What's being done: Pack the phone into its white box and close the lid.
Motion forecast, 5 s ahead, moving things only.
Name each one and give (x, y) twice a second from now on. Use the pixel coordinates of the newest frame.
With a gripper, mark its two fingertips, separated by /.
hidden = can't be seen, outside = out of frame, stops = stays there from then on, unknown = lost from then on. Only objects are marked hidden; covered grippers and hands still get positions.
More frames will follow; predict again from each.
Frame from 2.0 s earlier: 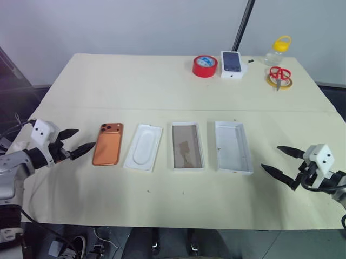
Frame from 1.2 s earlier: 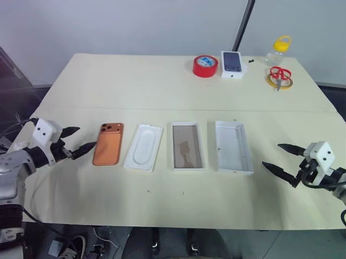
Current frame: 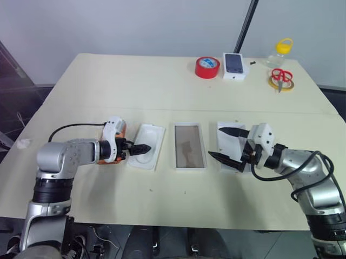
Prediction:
white moulded insert tray: (146, 147) (152, 148) (155, 140) (158, 131) (165, 129) (176, 131) (185, 135) (181, 135) (178, 139) (180, 140) (181, 151)
white box base with brown interior: (190, 146) (190, 146) (189, 146) (189, 146) (184, 137) (183, 138) (183, 138) (180, 138) (178, 140) (180, 142) (181, 152)
left gripper: (151, 148)/(145, 147) (146, 147)/(143, 148) (148, 139)/(145, 141) (150, 131)/(147, 133) (157, 129)/(154, 131) (168, 129)/(165, 131) (178, 132)/(175, 134) (185, 126)/(182, 128) (177, 115)/(165, 115) (154, 127)/(140, 117) (156, 127)/(143, 118)
right gripper: (208, 152)/(218, 129) (208, 153)/(219, 131) (193, 162)/(199, 148) (178, 170)/(179, 166) (167, 157)/(168, 153) (208, 158)/(215, 138) (211, 156)/(221, 137) (203, 149)/(212, 131) (188, 139)/(197, 124) (170, 146)/(171, 145) (173, 160)/(174, 159)

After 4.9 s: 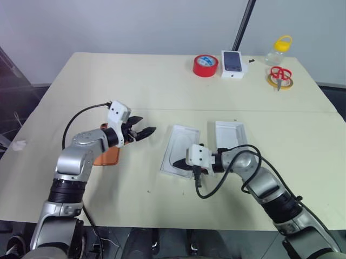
orange phone: (109, 144) (109, 144) (108, 144) (104, 145) (101, 146) (105, 145) (109, 143) (113, 142) (120, 142) (128, 138) (132, 133)
white box lid with orange phone picture: (233, 147) (234, 147) (232, 147) (229, 146) (226, 145) (227, 145) (229, 146) stops
left gripper: (157, 127)/(143, 118) (155, 128)/(142, 118) (146, 125)/(134, 121) (124, 131)/(116, 130) (102, 138)/(97, 139) (109, 140)/(104, 141) (116, 142)/(111, 143) (121, 144)/(116, 146) (129, 144)/(125, 146) (137, 141)/(133, 143) (141, 137)/(137, 138)
right gripper: (172, 165)/(174, 163) (176, 144)/(178, 142) (181, 152)/(182, 151) (146, 151)/(147, 149) (111, 149)/(111, 148) (115, 148)/(115, 146) (119, 146)/(120, 144) (123, 145)/(123, 143) (130, 154)/(134, 140) (160, 181)/(161, 162) (170, 187)/(171, 170)

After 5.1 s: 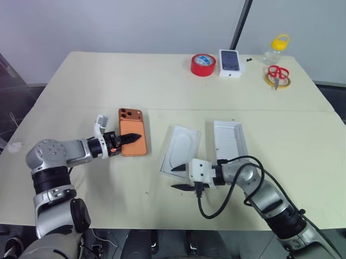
orange phone: (132, 132) (139, 131) (157, 127) (171, 132) (168, 135) (179, 136) (179, 137) (178, 138) (189, 141) (221, 151) (226, 154)
white moulded insert tray: (181, 152) (174, 140) (173, 139) (172, 139) (172, 139) (177, 138) (178, 138) (178, 139) (189, 142) hidden hidden
white box base with brown interior: (181, 153) (174, 141) (173, 140) (172, 140) (172, 140) (177, 139) (178, 139) (178, 140) (189, 142) (221, 152) (226, 155)
white box lid with orange phone picture: (231, 147) (233, 147) (235, 148) (234, 147) (234, 147) (236, 148) (236, 148) (236, 148) (243, 149) (264, 154) (268, 154)
left gripper: (142, 136)/(137, 138) (148, 135)/(144, 137) (165, 131)/(161, 133) (180, 137)/(175, 138) (180, 137)/(175, 138) (185, 132)/(180, 133) (176, 133)/(172, 134) (166, 134)/(164, 135) (175, 140)/(173, 141) (206, 150)/(204, 151) (210, 150)/(209, 151)
right gripper: (170, 186)/(171, 170) (168, 163)/(169, 160) (167, 164)/(170, 149) (194, 150)/(198, 137) (190, 148)/(194, 134) (185, 146)/(190, 132) (189, 143)/(193, 135) (194, 140)/(195, 137) (203, 142)/(204, 141) (235, 150)/(236, 148) (241, 154)/(242, 153)

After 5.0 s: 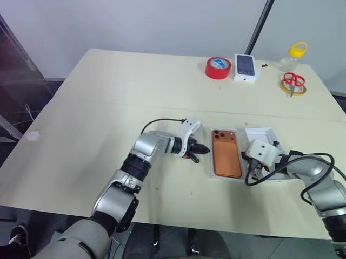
orange phone: (226, 154) (222, 152) (222, 152) (221, 152) (219, 151) (219, 151) (217, 151) (217, 151) (219, 151) (221, 152) (222, 152)
white box base with brown interior: (226, 155) (222, 153) (222, 153) (221, 153) (220, 152) (220, 152) (218, 151) (218, 151) (220, 152) (221, 153) (222, 153)
white box lid with orange phone picture: (268, 154) (266, 153) (263, 153) (264, 151) (265, 149) (262, 147) (229, 106) (189, 126) (200, 134) (211, 141) (217, 145)
left gripper: (210, 150)/(209, 151) (196, 132)/(194, 133) (172, 153)/(168, 130) (171, 161)/(169, 135) (172, 165)/(170, 138) (174, 165)/(170, 138) (174, 147)/(168, 125) (177, 140)/(170, 122) (196, 143)/(190, 133) (215, 146)/(210, 143) (221, 146)/(218, 147)
right gripper: (241, 154)/(242, 153) (247, 140)/(249, 137) (240, 157)/(259, 145) (244, 159)/(254, 155) (250, 158)/(254, 156) (250, 157)/(252, 155) (218, 115)/(221, 117) (185, 135)/(188, 138) (205, 139)/(208, 141) (225, 143)/(227, 144) (235, 148)/(237, 147)

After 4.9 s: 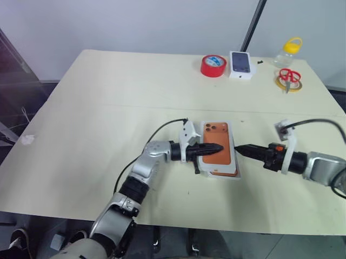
white box lid with orange phone picture: (217, 146) (218, 142) (224, 139) (227, 140) (226, 147) (229, 152) (229, 152) (228, 150) (227, 147) stops
left gripper: (224, 147)/(220, 148) (211, 140)/(208, 141) (207, 134)/(206, 135) (211, 134)/(209, 135) (208, 145)/(207, 146) (210, 156)/(208, 157) (209, 152)/(207, 152) (209, 149)/(207, 150) (209, 149)/(207, 150) (211, 145)/(209, 146) (214, 135)/(212, 136)
right gripper: (234, 148)/(236, 147) (236, 147)/(238, 147) (245, 142)/(246, 141) (243, 142)/(245, 141) (242, 152)/(244, 151) (245, 154)/(246, 153) (244, 156)/(245, 155) (243, 156)/(245, 155) (242, 155)/(244, 154) (244, 154)/(245, 153) (245, 151)/(247, 150)

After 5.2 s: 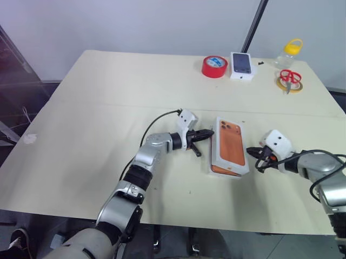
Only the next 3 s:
white box lid with orange phone picture: (230, 146) (231, 147) (227, 150) (226, 150) (225, 151) (223, 152) (222, 153)
left gripper: (215, 132)/(213, 133) (215, 139)/(213, 140) (209, 145)/(207, 146) (207, 146)/(206, 147) (206, 145)/(204, 146) (217, 143)/(215, 144) (222, 143)/(221, 144)
right gripper: (245, 150)/(247, 149) (245, 149)/(246, 148) (241, 152)/(243, 151) (240, 154)/(242, 153) (238, 155)/(240, 154) (228, 159)/(230, 158) (222, 160)/(223, 159)

